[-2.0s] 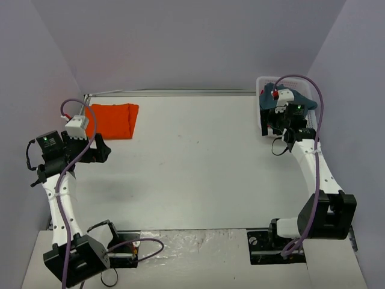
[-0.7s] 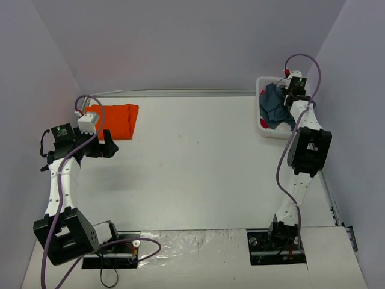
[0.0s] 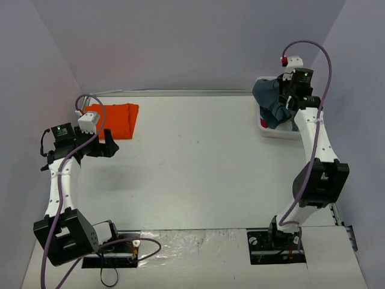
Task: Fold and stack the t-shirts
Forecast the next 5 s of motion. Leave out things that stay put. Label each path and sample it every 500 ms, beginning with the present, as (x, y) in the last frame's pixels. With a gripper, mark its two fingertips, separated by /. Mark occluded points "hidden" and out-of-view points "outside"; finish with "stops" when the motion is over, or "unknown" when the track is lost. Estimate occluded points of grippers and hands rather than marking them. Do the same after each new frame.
teal t-shirt: (277, 103) (244, 125) (220, 162) (219, 162) (219, 162) (219, 162) (219, 162) (219, 162) (219, 162) (219, 161) (226, 165)
left gripper: (108, 129)/(119, 148) (109, 130)/(121, 149) (112, 132)/(123, 151) (115, 134)/(126, 154) (117, 135)/(128, 155) (118, 135)/(129, 156) (118, 135)/(129, 156) (119, 136)/(129, 157) (119, 136)/(130, 157) (132, 136)/(140, 157) (171, 130)/(170, 154)
right gripper: (279, 89)/(280, 93) (247, 98)/(254, 110) (223, 130)/(238, 152) (218, 136)/(229, 158) (208, 139)/(215, 161) (206, 141)/(215, 161) (208, 145)/(215, 161) (213, 152)/(218, 162) (218, 159)/(221, 162) (245, 164)/(248, 168) (253, 168)/(256, 172)

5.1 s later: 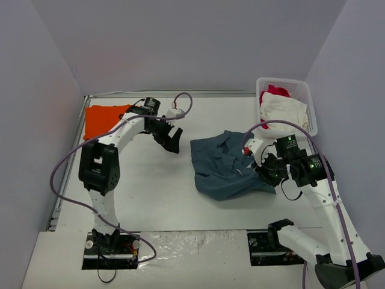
teal t-shirt: (227, 166) (227, 166) (228, 166) (223, 153) (212, 136) (209, 159) (207, 172) stops
left gripper: (182, 129)/(178, 153) (195, 120)/(193, 144) (202, 134)/(199, 150) (176, 135)/(174, 138) (137, 114)/(137, 121) (143, 134)/(144, 153) (151, 128)/(153, 155) (173, 115)/(170, 140) (183, 113)/(178, 135) (183, 121)/(179, 135) (181, 133)/(178, 136)
right gripper: (255, 169)/(258, 173) (256, 168)/(259, 172) (255, 166)/(258, 170) (259, 148)/(261, 152) (267, 125)/(272, 131) (265, 139)/(278, 156) (259, 144)/(270, 166) (251, 146)/(257, 169) (249, 148)/(255, 170) (252, 156)/(257, 170) (256, 167)/(259, 169)

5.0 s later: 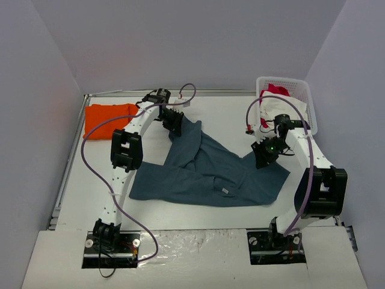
teal t-shirt: (208, 172) (207, 174) (203, 174) (198, 173) (193, 175) stops
left gripper: (181, 132)/(179, 135) (177, 134)/(175, 137) (166, 135)/(163, 137) (142, 142)/(139, 144) (134, 169)/(132, 172) (136, 163)/(133, 176) (143, 142)/(139, 167) (146, 138)/(143, 163) (147, 136)/(144, 161) (148, 133)/(145, 158) (152, 126)/(151, 151)
right gripper: (256, 166)/(259, 169) (257, 172)/(260, 175) (253, 168)/(256, 171) (249, 161)/(252, 163) (234, 142)/(237, 144) (222, 127)/(228, 136) (219, 122)/(231, 143) (222, 133)/(235, 154) (219, 137)/(234, 158) (232, 149)/(238, 156) (242, 153)/(244, 155)

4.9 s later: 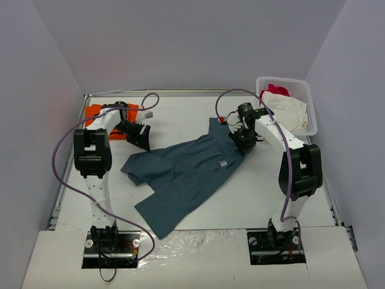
teal t-shirt: (192, 172) (193, 172) (195, 172) (191, 165) (183, 151) (181, 155) (183, 164) (183, 170) (184, 158) (185, 115) (195, 197)
left gripper: (150, 126)/(149, 151) (159, 126)/(158, 151) (163, 155)/(161, 158) (153, 146)/(150, 148) (135, 126)/(132, 129) (128, 139)/(124, 142) (114, 144)/(110, 149) (116, 141)/(112, 145) (132, 120)/(128, 122) (108, 135)/(105, 139) (99, 137)/(123, 175)
right gripper: (241, 153)/(244, 155) (243, 155)/(245, 157) (245, 157)/(248, 159) (250, 143)/(253, 145) (255, 122)/(258, 125) (257, 128)/(260, 131) (267, 135)/(270, 138) (263, 131)/(266, 135) (248, 103)/(251, 106) (269, 118)/(271, 123) (258, 144)/(273, 166)

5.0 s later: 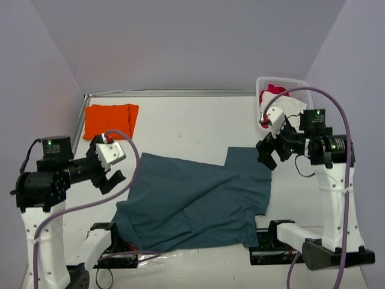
teal t-shirt: (196, 202) (194, 201) (194, 201) (194, 201) (194, 201) (193, 199) (190, 183) (186, 162) (186, 157) stops
left gripper: (98, 137)/(125, 178) (124, 128)/(135, 162) (147, 141)/(143, 158) (153, 153)/(151, 157) (154, 154)/(151, 156) (152, 151)/(149, 153) (143, 139)/(141, 142) (140, 125)/(137, 127) (143, 119)/(139, 124) (147, 103)/(139, 123) (144, 113)/(136, 136)
right gripper: (257, 145)/(273, 169) (245, 132)/(257, 156) (242, 136)/(250, 159) (246, 143)/(254, 163) (254, 166)/(256, 168) (247, 160)/(250, 162) (239, 142)/(242, 144) (233, 123)/(236, 125) (227, 111)/(232, 116) (212, 96)/(224, 113) (211, 111)/(218, 131)

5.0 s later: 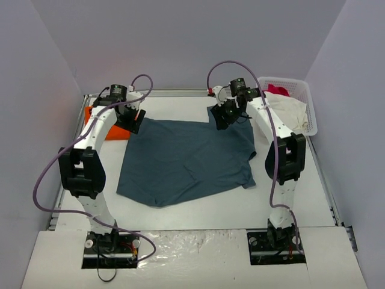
left gripper: (145, 111)/(137, 134) (138, 131)/(130, 155) (133, 142)/(126, 166) (133, 144)/(127, 168) (133, 146)/(128, 169) (140, 166)/(137, 169) (143, 170)/(141, 173) stops
right gripper: (212, 109)/(219, 129) (208, 122)/(215, 144) (206, 126)/(213, 148) (207, 132)/(213, 147) (212, 145)/(214, 146) (210, 146)/(212, 149) (213, 145)/(215, 147) (215, 144)/(218, 146) (215, 145)/(217, 147) (215, 144)/(217, 146) (217, 137)/(220, 139)

